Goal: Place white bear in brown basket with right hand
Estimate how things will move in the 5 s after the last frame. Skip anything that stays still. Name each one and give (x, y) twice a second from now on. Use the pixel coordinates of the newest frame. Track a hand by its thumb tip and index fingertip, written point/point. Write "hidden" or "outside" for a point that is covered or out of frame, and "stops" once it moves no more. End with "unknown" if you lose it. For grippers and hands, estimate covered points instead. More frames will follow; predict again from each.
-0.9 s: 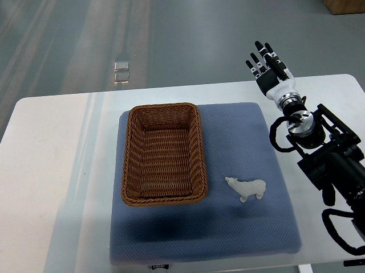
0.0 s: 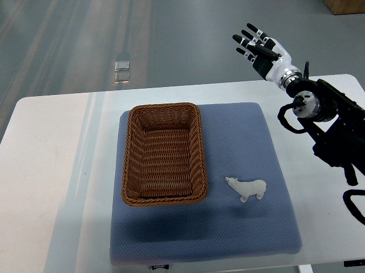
white toy bear: (246, 188) (246, 188) (246, 188) (246, 188) (246, 188) (246, 188) (246, 188) (249, 177) (253, 139) (237, 91) (161, 99)
black and white robot hand: (249, 47)/(248, 25) (251, 74)/(237, 46) (254, 107)/(229, 74) (249, 150)/(226, 118) (250, 182)/(227, 150) (251, 192)/(228, 161) (252, 198)/(233, 173) (252, 187)/(239, 168) (253, 147)/(244, 130) (237, 99)/(228, 81) (162, 105)/(153, 89)

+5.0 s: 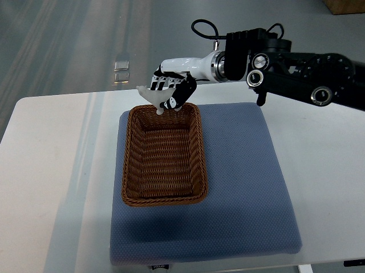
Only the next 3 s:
white toy bear: (160, 99) (143, 138) (151, 148) stops
black and white robot hand: (161, 105)/(152, 89) (141, 145)/(135, 130) (151, 154)/(145, 139) (156, 157)/(141, 127) (180, 71)/(184, 36) (236, 50)/(243, 29) (261, 55)/(264, 39)

